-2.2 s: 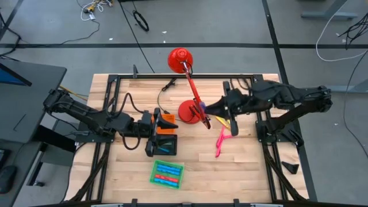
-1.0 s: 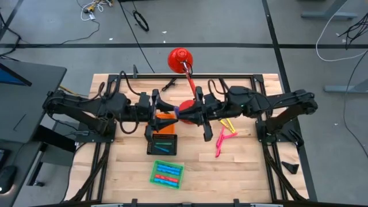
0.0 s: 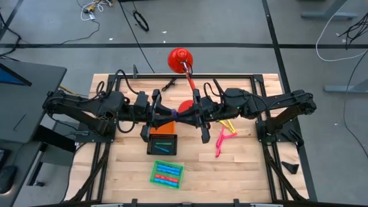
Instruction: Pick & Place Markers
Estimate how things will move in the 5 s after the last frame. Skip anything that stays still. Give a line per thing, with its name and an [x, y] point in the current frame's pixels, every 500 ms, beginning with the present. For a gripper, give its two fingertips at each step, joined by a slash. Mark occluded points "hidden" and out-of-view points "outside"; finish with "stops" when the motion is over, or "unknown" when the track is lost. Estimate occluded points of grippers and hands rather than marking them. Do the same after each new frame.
purple marker: [174, 114] [174, 117] [171, 120] [163, 124] [159, 128] hidden hidden hidden hidden hidden hidden
robot's left gripper: [179, 114]/[178, 118] [178, 116]/[178, 118] [175, 118]/[175, 120] [166, 125]/[166, 126] [156, 129]/[156, 130] [160, 130]/[161, 132] [162, 137]/[162, 139] [163, 141]/[163, 142] [163, 147]/[163, 149] [163, 145]/[163, 150] [168, 138]/[168, 146]
robot's right gripper: [175, 119]/[175, 118] [175, 121]/[174, 116] [187, 119]/[186, 112] [192, 116]/[191, 108] stops

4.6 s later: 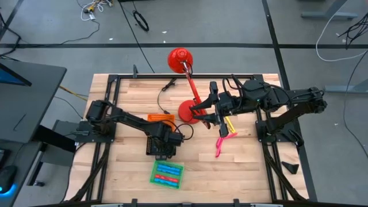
robot's left gripper: [162, 144]/[162, 150] [170, 136]/[171, 144] [180, 130]/[181, 138] [179, 122]/[180, 130] [180, 123]/[180, 131] [180, 123]/[179, 132] [180, 123]/[179, 132] [180, 123]/[179, 132] [180, 125]/[179, 134] stops
robot's right gripper: [193, 118]/[191, 110] [193, 118]/[191, 110] [193, 120]/[192, 112] [195, 123]/[194, 115] [208, 124]/[206, 115] [233, 122]/[229, 110] [245, 122]/[241, 110] [240, 122]/[237, 111] [237, 130]/[234, 120] [236, 134]/[233, 125] [235, 139]/[232, 130]

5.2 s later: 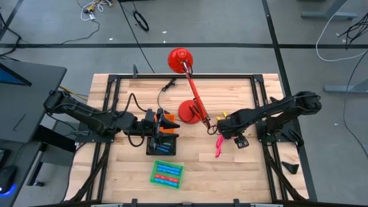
pink marker: [228, 136] hidden hidden hidden hidden hidden hidden hidden [215, 131] [201, 122] [194, 118]
robot's left gripper: [180, 127]/[179, 135] [180, 128]/[179, 137] [180, 128]/[179, 137] [180, 128]/[179, 136] [181, 125]/[180, 133] [181, 124]/[180, 132] [181, 123]/[180, 132] [181, 123]/[180, 132] [181, 122]/[180, 131] [181, 121]/[179, 129] [183, 118]/[182, 128]
robot's right gripper: [236, 140]/[233, 131] [233, 141]/[229, 132] [232, 138]/[229, 133] [231, 136]/[231, 136] [233, 136]/[233, 136] [239, 140]/[239, 139] [246, 143]/[246, 142] [231, 144]/[231, 143] [213, 134]/[213, 133] [200, 125]/[200, 124] [190, 125]/[190, 124]

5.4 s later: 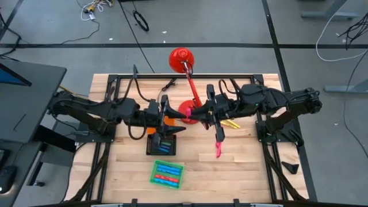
pink marker: [189, 114] [187, 115] [185, 117] [182, 118] [177, 118] [165, 119] [161, 122] hidden hidden hidden hidden
robot's left gripper: [187, 117]/[186, 128] [190, 115]/[189, 125] [190, 119]/[190, 123] [188, 121]/[188, 123] [179, 120]/[179, 121] [163, 121]/[163, 123] [154, 126]/[154, 127] [158, 132]/[158, 134] [158, 138]/[158, 139] [160, 143]/[160, 144] [160, 145]/[160, 147]
robot's right gripper: [188, 117]/[187, 116] [186, 118]/[186, 117] [184, 120]/[184, 119] [187, 121]/[186, 114] [196, 116]/[194, 105] stops

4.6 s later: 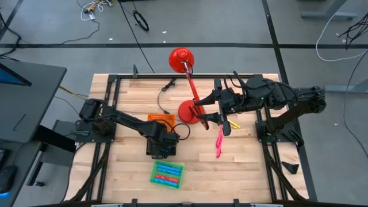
robot's left gripper: [161, 143]/[161, 145] [160, 144]/[159, 148] [161, 139]/[161, 148] [170, 122]/[171, 131] [172, 110]/[174, 121] stops
robot's right gripper: [196, 116]/[194, 105] [196, 117]/[194, 106] [197, 118]/[195, 107] [212, 115]/[211, 105] [225, 113]/[225, 104] [231, 107]/[234, 99] [237, 98]/[242, 92] [239, 95]/[244, 89] [235, 106]/[239, 100] [233, 117]/[237, 112] [230, 121]/[233, 116]

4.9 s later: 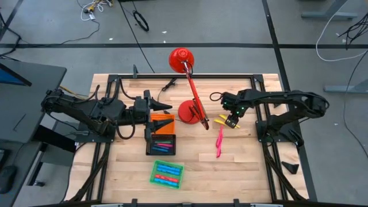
yellow marker: [230, 121] [231, 120] [231, 119] [235, 118] [239, 118] [214, 131] [198, 141] [192, 145] [187, 149] stops
robot's left gripper: [173, 107]/[174, 120] [173, 107]/[174, 120] [173, 107]/[174, 120] [173, 107]/[174, 120] [173, 107]/[174, 119] [173, 107]/[174, 119] [173, 107]/[174, 119] [174, 110]/[174, 123] [174, 121]/[173, 133] [175, 127]/[174, 139] [180, 130]/[179, 141]
robot's right gripper: [231, 121]/[235, 116] [229, 122]/[233, 116] [231, 121]/[232, 119] [235, 120]/[236, 120] [243, 114]/[243, 114] [240, 103]/[240, 103] [239, 94]/[239, 94] stops

